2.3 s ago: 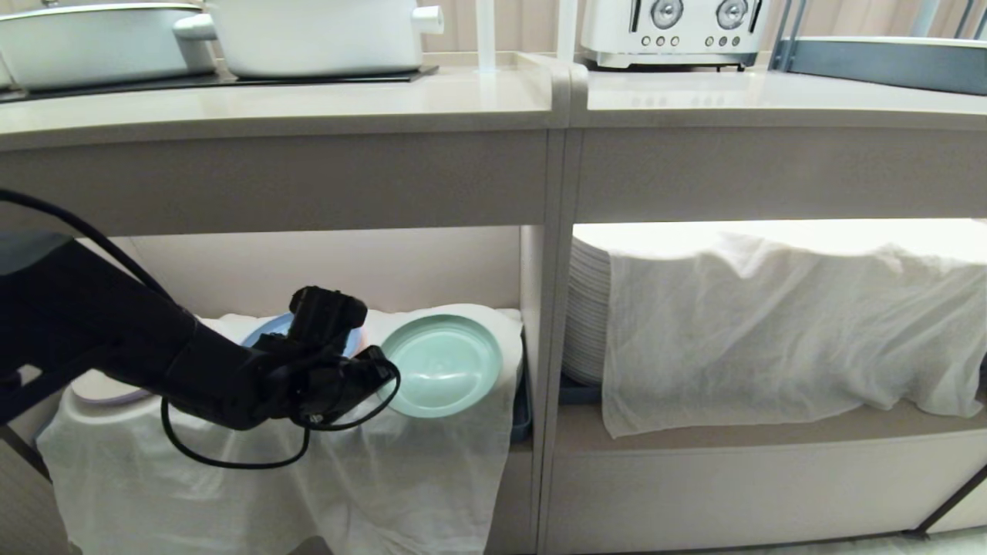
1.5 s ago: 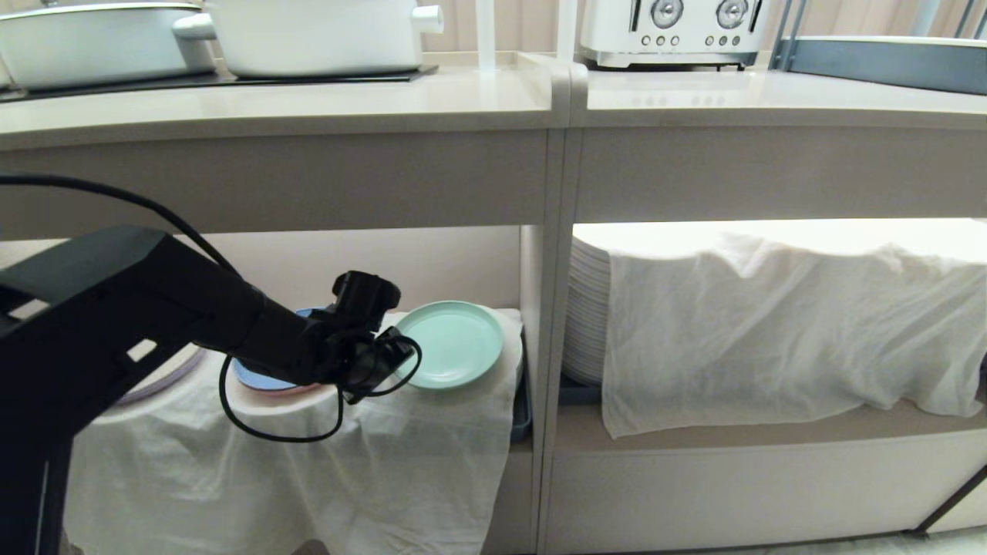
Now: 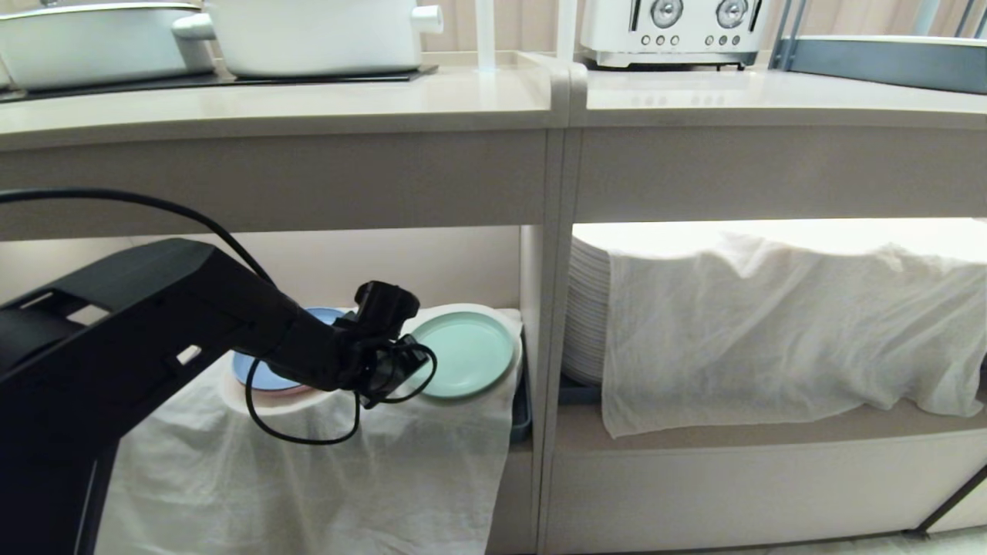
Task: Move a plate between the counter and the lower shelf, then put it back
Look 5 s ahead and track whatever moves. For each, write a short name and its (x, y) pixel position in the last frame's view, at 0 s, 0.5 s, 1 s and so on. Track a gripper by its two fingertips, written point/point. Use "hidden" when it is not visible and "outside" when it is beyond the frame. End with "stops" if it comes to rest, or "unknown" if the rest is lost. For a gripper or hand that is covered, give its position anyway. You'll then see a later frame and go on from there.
robot's left gripper: (391, 386)/(416, 365) (377, 387)/(417, 353) (364, 400)/(412, 359) (350, 424)/(403, 380) (344, 431)/(386, 396) (346, 441)/(347, 439) (304, 467)/(306, 466) (231, 495)/(233, 494) (144, 517)/(148, 516) (118, 553)/(122, 553) outside

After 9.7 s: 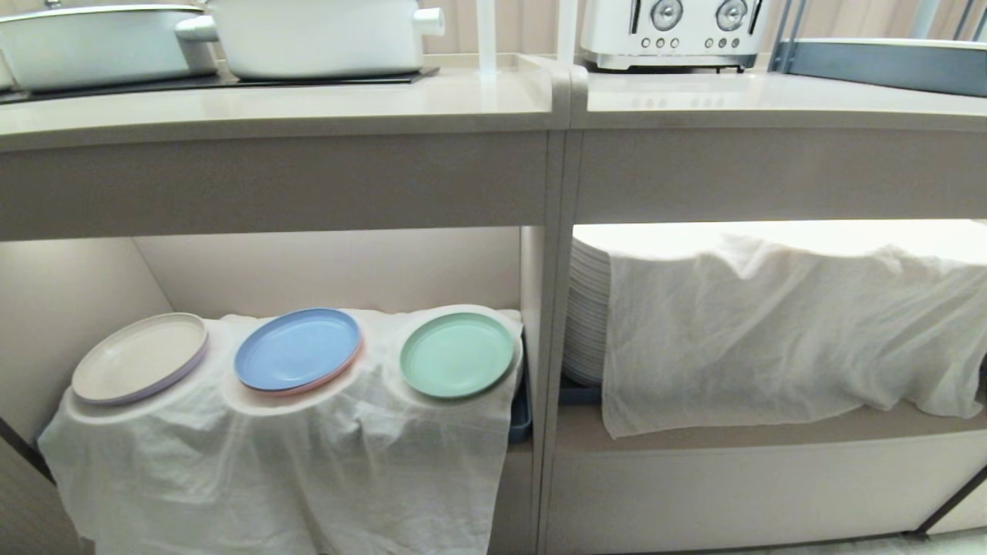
robot's left gripper: outside outside outside (272, 512)/(273, 514) (339, 446)/(341, 445) (357, 432)/(359, 431) (372, 426)/(374, 425) (370, 431)/(408, 410) (375, 417)/(427, 389) (385, 402)/(438, 368) (393, 392)/(445, 358)

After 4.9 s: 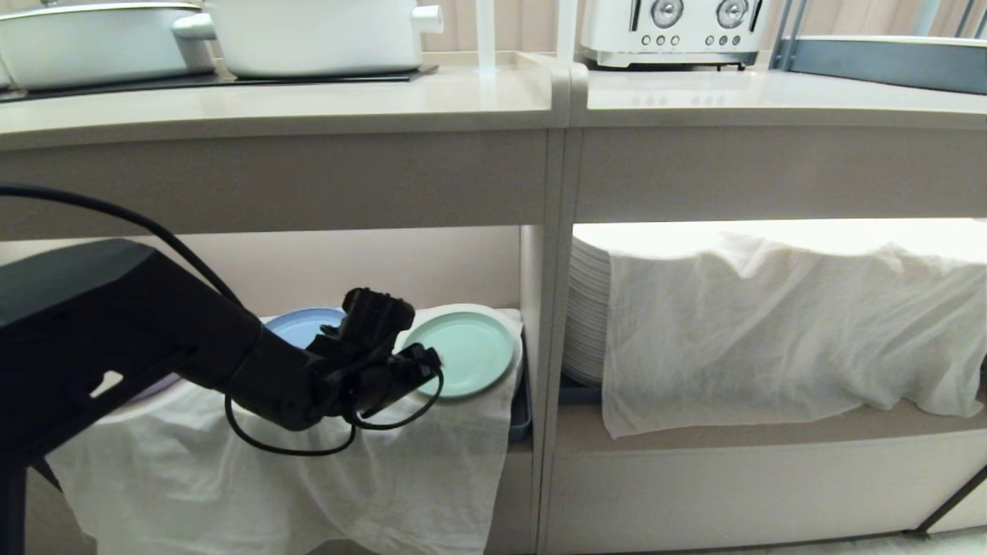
mint green plate: (456, 355) (458, 354) (459, 353) (460, 353) (460, 353) (464, 347) (469, 340) (465, 344) (456, 354) (442, 372) (409, 404)
robot's left gripper: (390, 396)/(443, 362) (396, 391)/(448, 357) (404, 382)/(453, 347) (407, 382)/(456, 347) (407, 383)/(455, 349) (415, 374)/(443, 354) (425, 364)/(426, 363) (423, 363)/(424, 362) (409, 383)/(410, 382) (389, 401)/(390, 399) (356, 422)/(358, 421)

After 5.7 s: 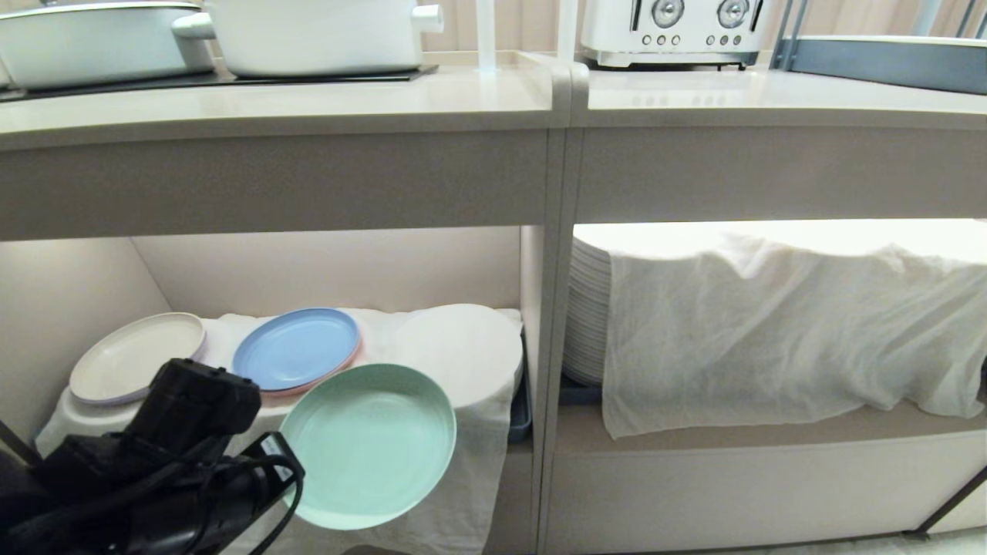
mint green plate: (365, 446) (339, 478) (325, 491) (334, 475) (341, 469) (344, 471) (347, 474) (358, 480) (374, 491) (383, 502) (393, 506)
robot's left gripper: (288, 486)/(290, 484) outside (233, 553)/(235, 551) (249, 523)/(252, 521) (254, 521)/(256, 519) (256, 522)/(258, 520) (258, 525)/(260, 522) (269, 530)/(271, 528) (282, 545)/(285, 543) (287, 553)/(289, 553) outside

